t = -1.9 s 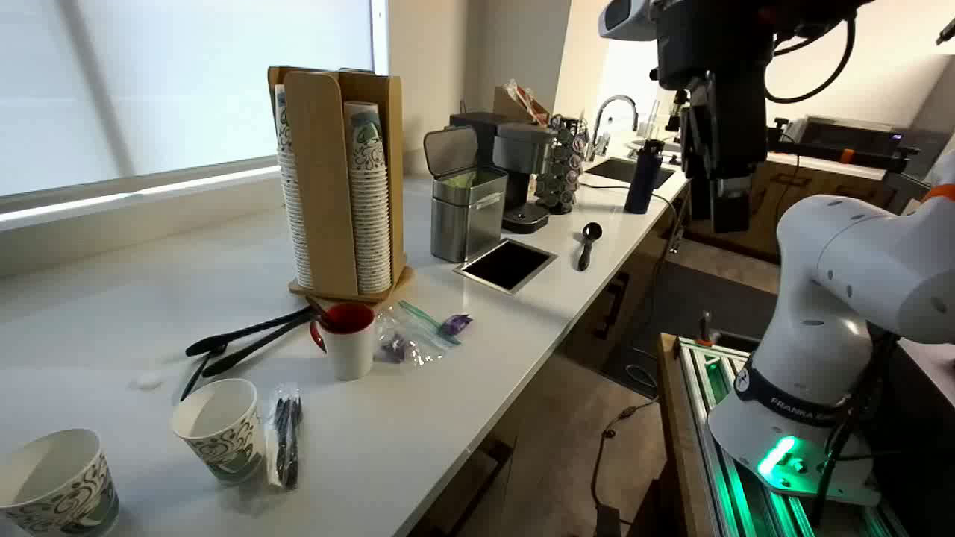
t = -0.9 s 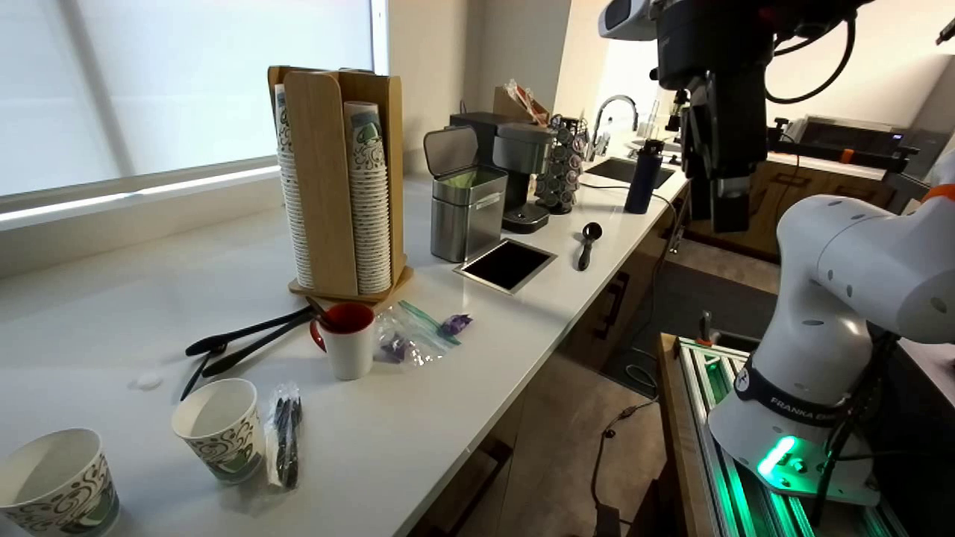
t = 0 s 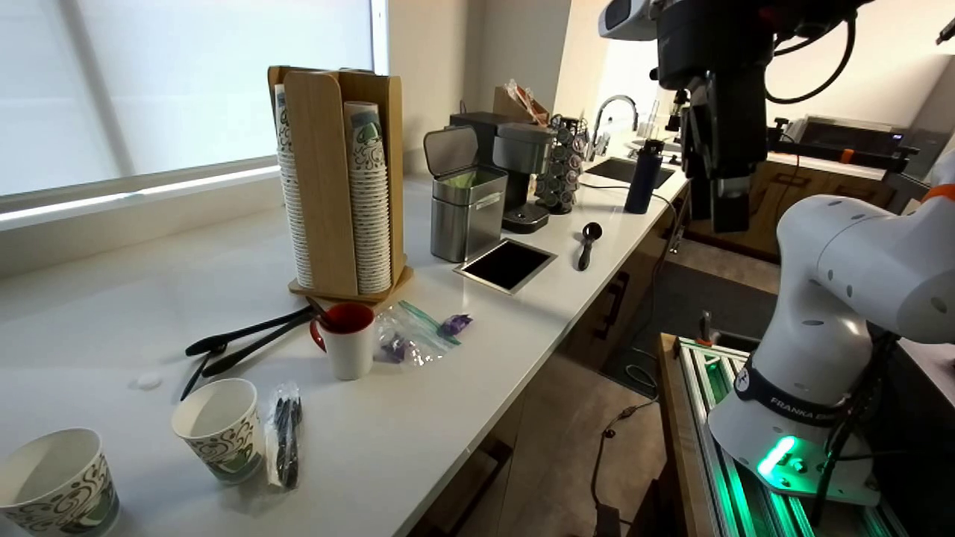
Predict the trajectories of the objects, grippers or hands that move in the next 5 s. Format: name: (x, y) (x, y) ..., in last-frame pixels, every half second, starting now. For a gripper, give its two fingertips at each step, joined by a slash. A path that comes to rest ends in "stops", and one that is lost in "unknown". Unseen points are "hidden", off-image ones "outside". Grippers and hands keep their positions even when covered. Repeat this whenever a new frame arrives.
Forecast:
gripper: (701, 219)/(724, 232) (701, 219)/(724, 232) (701, 219)/(724, 232) (701, 219)/(724, 232) (655, 199)/(657, 198) (495, 147)/(455, 142) (465, 139)/(418, 135) (465, 139)/(418, 134) (437, 154)/(393, 167) (401, 187)/(360, 220) (395, 201)/(356, 238)

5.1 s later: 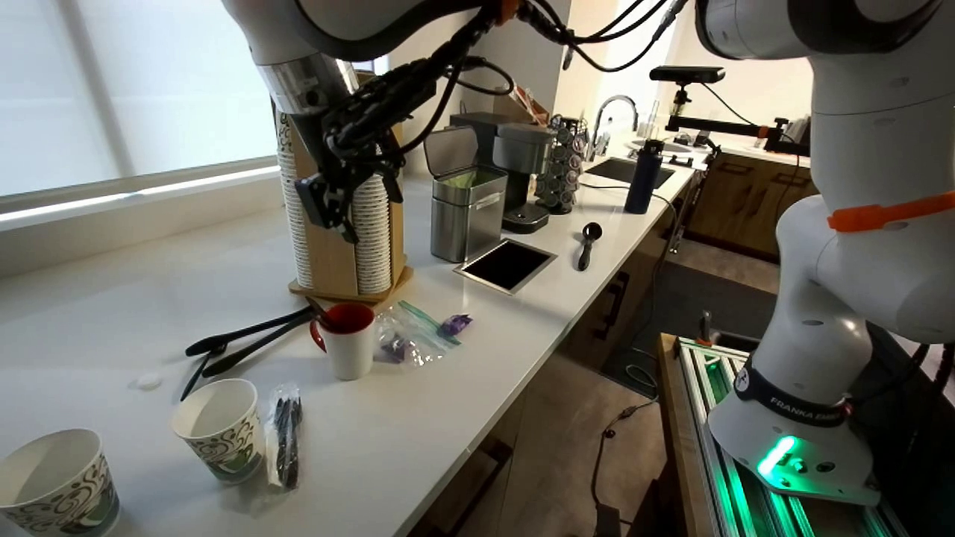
gripper: (395, 200)/(355, 238) (403, 247)/(375, 291) (409, 255)/(385, 301) (385, 258)/(377, 305) (359, 272)/(361, 318) (357, 278)/(367, 321) (357, 279)/(371, 319) (327, 295)/(342, 337) (320, 311)/(332, 354) (336, 308)/(336, 354) (346, 309)/(343, 351)

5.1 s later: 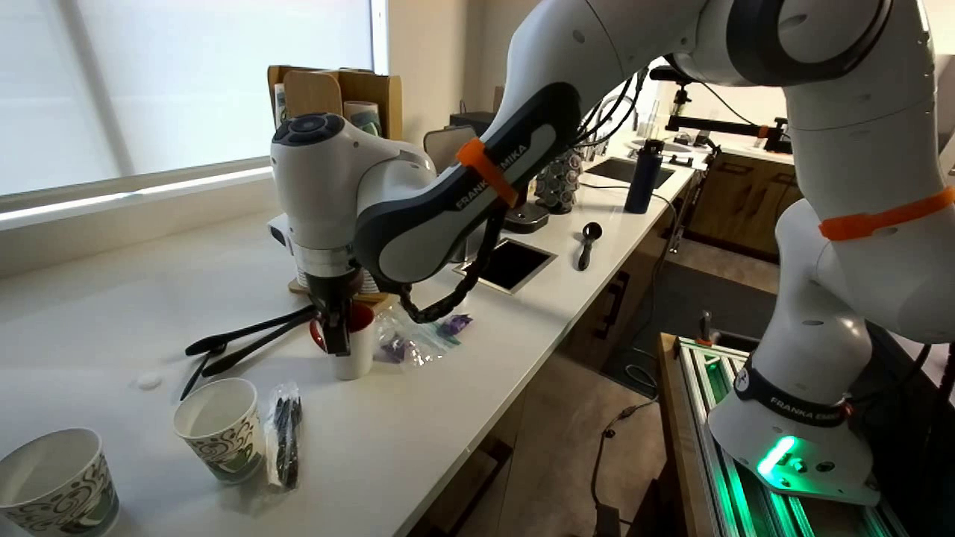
white and red mug: (345, 340) (346, 340) (348, 336) (348, 338) (334, 343) (329, 355) (336, 370) (341, 384) (345, 397) stops
gripper: (347, 310)/(344, 351) (348, 330)/(348, 346) (348, 339)/(348, 344) (358, 344)/(360, 349) (355, 345)/(359, 349) (357, 356)/(362, 360) (365, 366)/(370, 369) (371, 369)/(376, 372) (373, 392)/(379, 395) (366, 393)/(379, 399) (343, 371)/(387, 395)

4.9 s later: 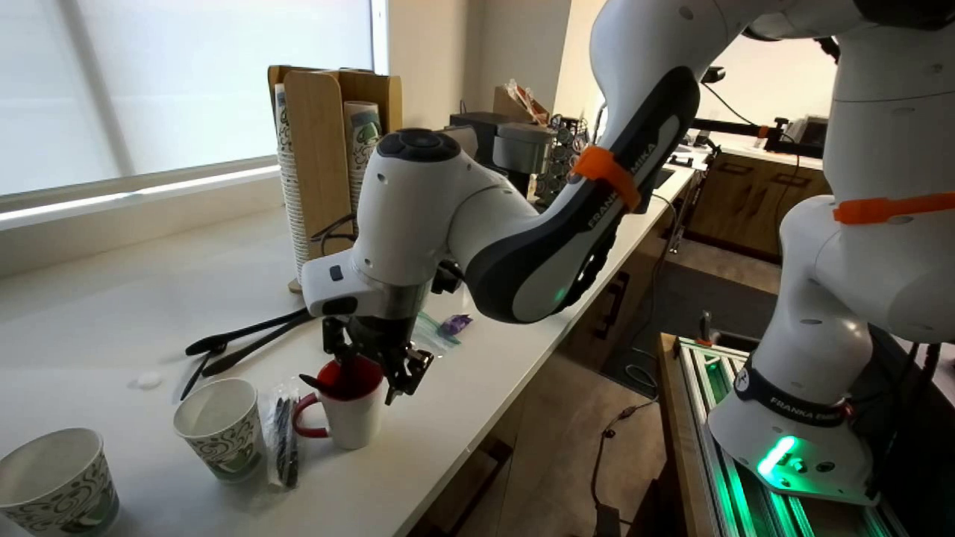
gripper: (347, 378)/(388, 398) (328, 317)/(365, 360) (317, 248)/(331, 290) (315, 245)/(329, 287) (295, 206)/(302, 247) (271, 202)/(272, 242) (255, 199)/(249, 240) (254, 220)/(242, 261) (259, 225)/(245, 266) (233, 236)/(196, 272) (242, 241)/(195, 271)

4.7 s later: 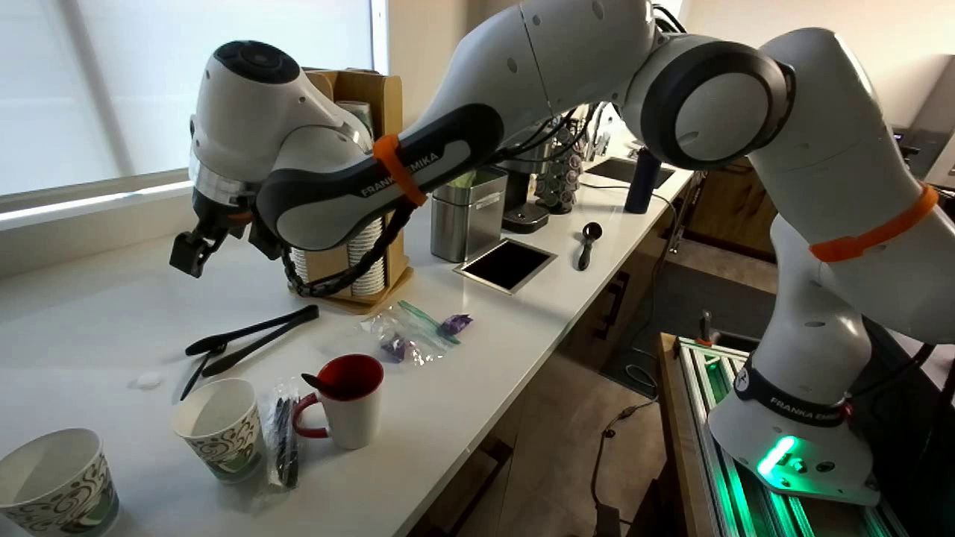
gripper: (233, 235)/(195, 271) (246, 251)/(195, 278) (275, 247)/(222, 261) (273, 255)/(214, 262) (279, 264)/(218, 261) (291, 260)/(237, 250) (257, 266)/(203, 246) (281, 281)/(233, 263) (302, 285)/(257, 273) (321, 293)/(277, 285) (331, 301)/(290, 292)

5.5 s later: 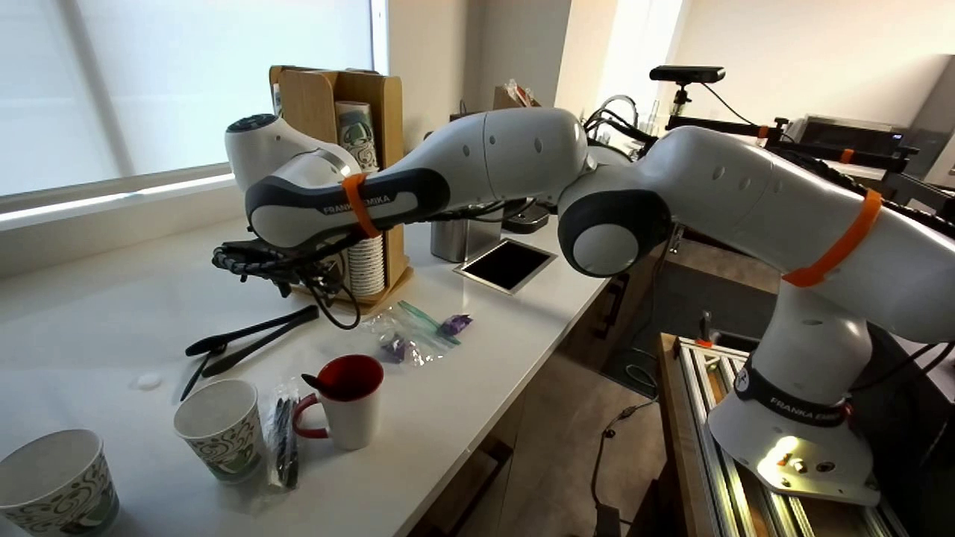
black tongs: (251, 339) (251, 339) (251, 339) (251, 339) (251, 339) (258, 340) (261, 341) (268, 340) stops
gripper: (331, 302)/(290, 293) (295, 311)/(253, 295) (296, 325)/(257, 308) (299, 325)/(259, 307) (306, 328)/(268, 312) (302, 328)/(284, 320) (298, 327)/(296, 326) (306, 327)/(304, 327) (304, 324)/(284, 314) (304, 324)/(268, 307) (310, 330)/(270, 317)

